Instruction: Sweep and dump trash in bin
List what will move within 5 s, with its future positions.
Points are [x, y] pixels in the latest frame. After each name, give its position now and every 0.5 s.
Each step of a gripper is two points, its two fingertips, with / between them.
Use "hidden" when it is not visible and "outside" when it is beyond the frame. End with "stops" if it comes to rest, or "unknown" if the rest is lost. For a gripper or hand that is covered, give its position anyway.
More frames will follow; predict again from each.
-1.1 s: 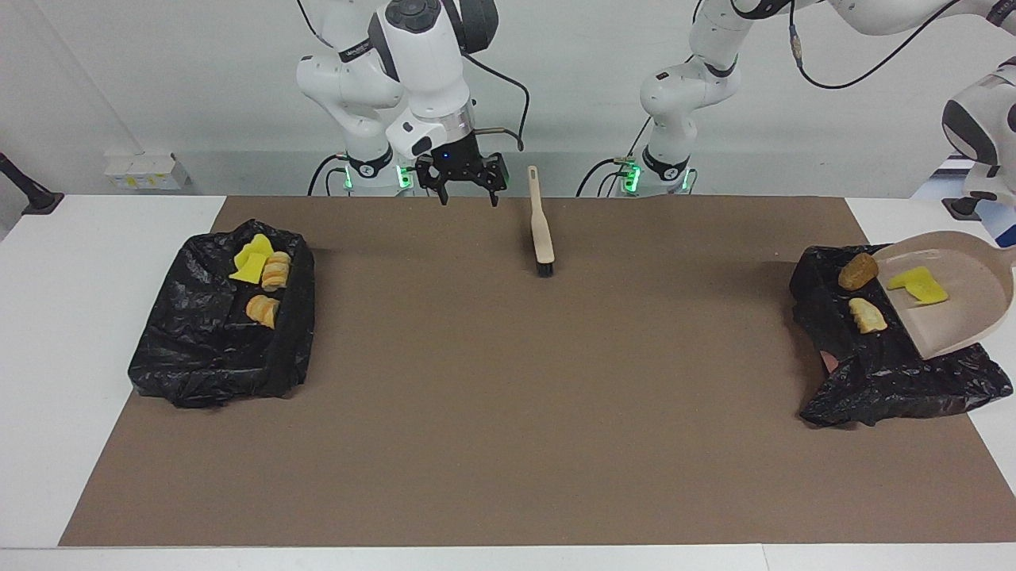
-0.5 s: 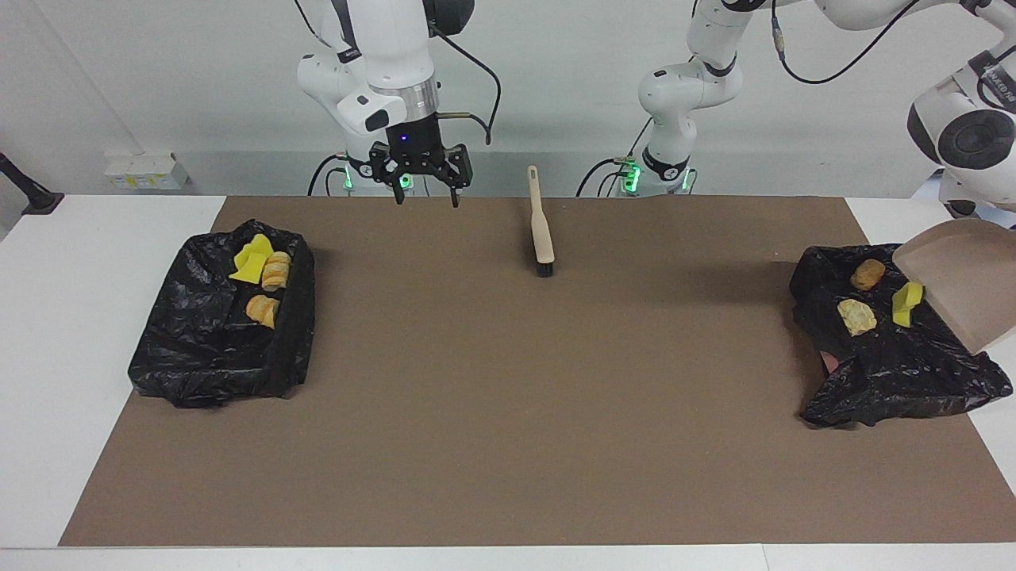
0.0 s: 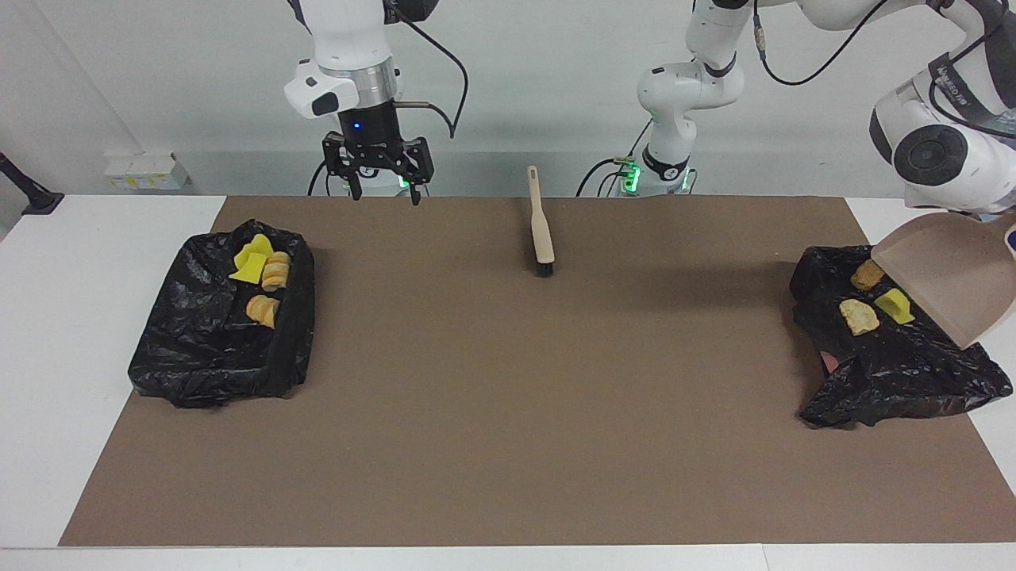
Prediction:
beige dustpan: [956, 276] [951, 260] [866, 286] [794, 302] [670, 321] [583, 338] [549, 363] stops
robot's left gripper: outside [970, 183]/[991, 191] [852, 213]/[871, 218] [753, 225]/[770, 228] [660, 236]/[677, 238] [572, 266]/[587, 267] [533, 300]/[547, 300] [537, 303]/[578, 300] [631, 318]/[675, 312] [720, 292]/[768, 291] [792, 257]/[844, 262]
robot's right gripper: [316, 188]/[372, 194] [282, 180]/[338, 188] [257, 182]/[313, 190] stops

